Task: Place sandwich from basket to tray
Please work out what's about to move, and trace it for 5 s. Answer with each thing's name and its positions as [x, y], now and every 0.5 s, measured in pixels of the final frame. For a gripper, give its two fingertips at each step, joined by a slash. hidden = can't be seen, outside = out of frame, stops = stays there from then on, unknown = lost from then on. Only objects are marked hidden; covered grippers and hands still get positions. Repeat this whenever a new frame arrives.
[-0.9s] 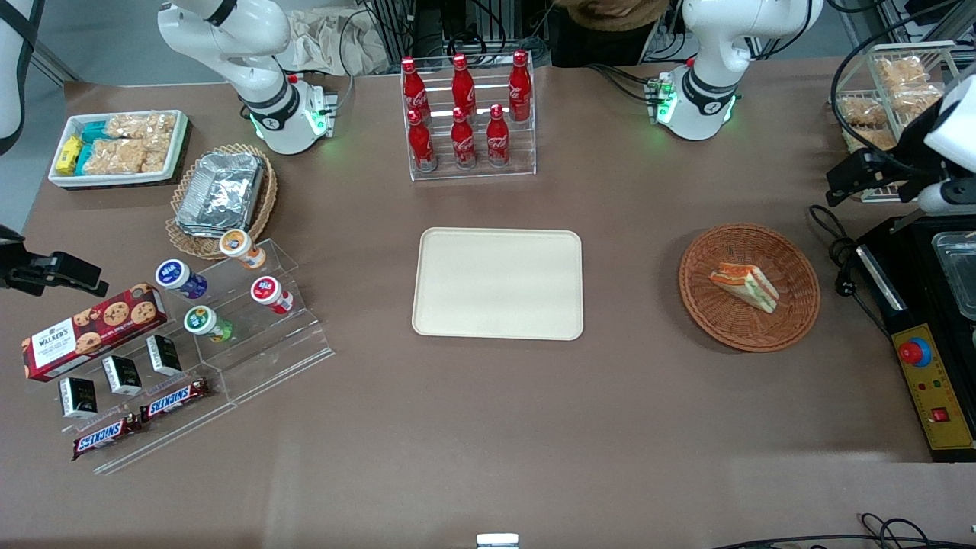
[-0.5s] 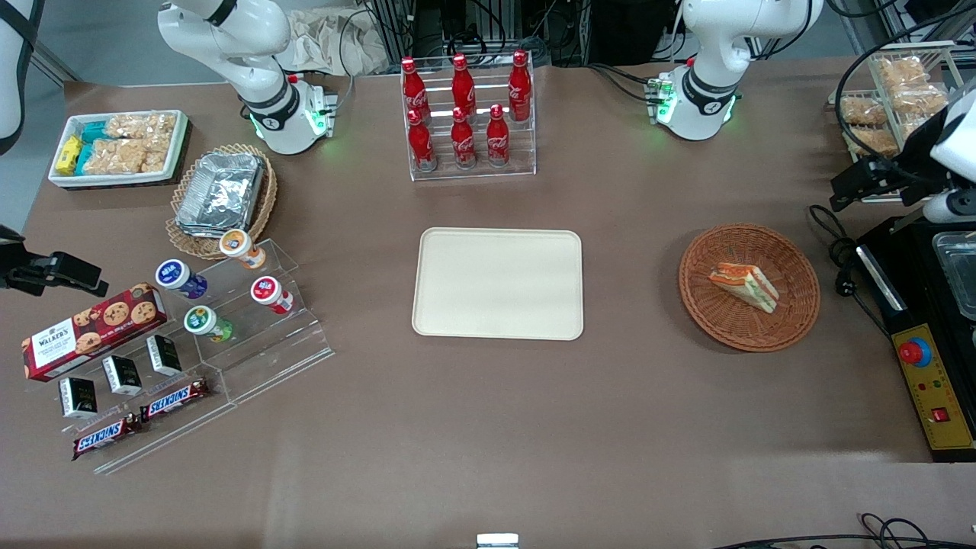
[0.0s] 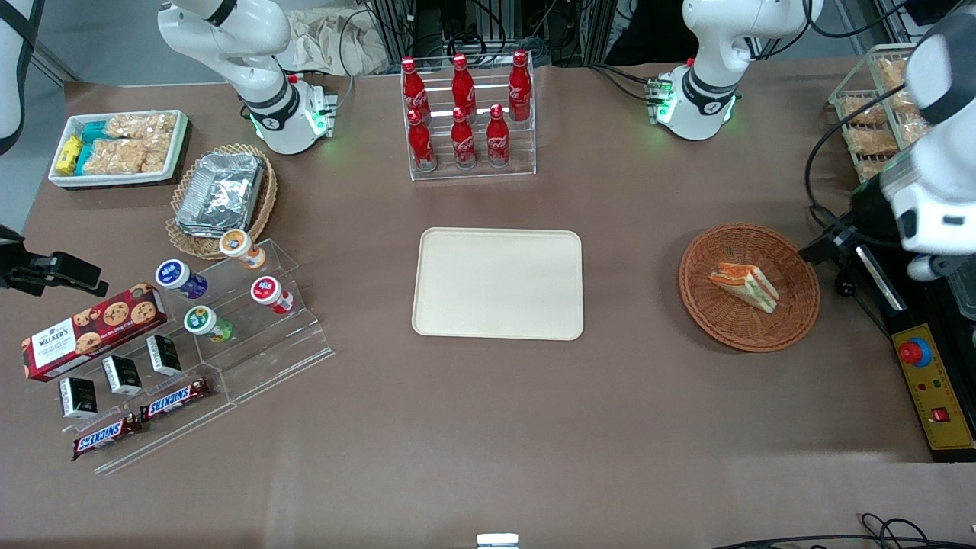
wrapped triangular sandwich: [746, 285] [746, 285] [746, 285] [750, 283] [767, 273] [785, 263] [719, 269] [601, 285] [561, 297] [551, 296] [552, 294]
gripper: [804, 260]/[840, 226] [759, 288]/[777, 252] [742, 303]/[756, 268] [734, 302]/[743, 279] [743, 299]/[747, 288] [780, 264]/[787, 257] [720, 232]/[731, 227] [572, 260]/[582, 259] [548, 275]/[556, 276] [543, 277]/[551, 278] [536, 280]/[564, 283]

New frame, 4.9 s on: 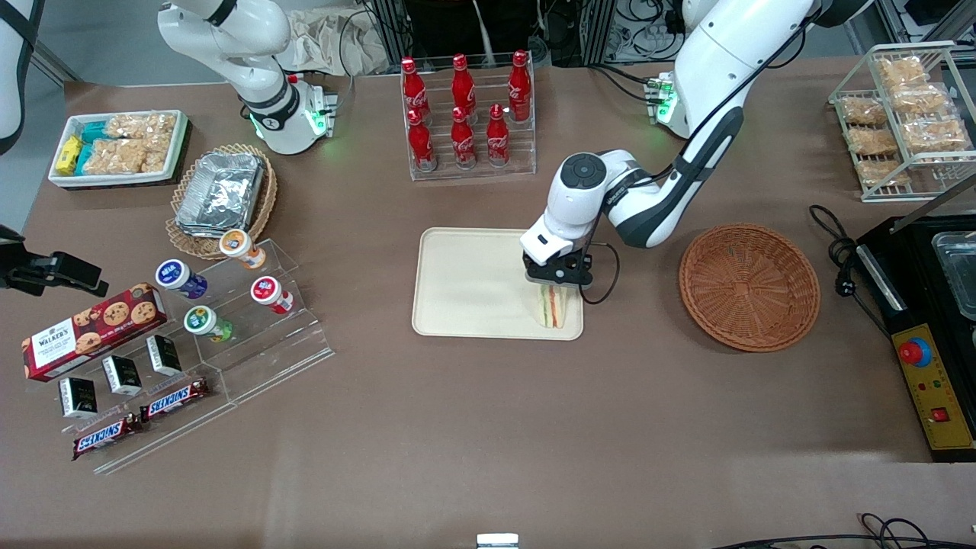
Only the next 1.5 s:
gripper: [537, 280]/[561, 282] [549, 293]/[593, 290] [648, 242]/[703, 230] [804, 165]/[869, 164]

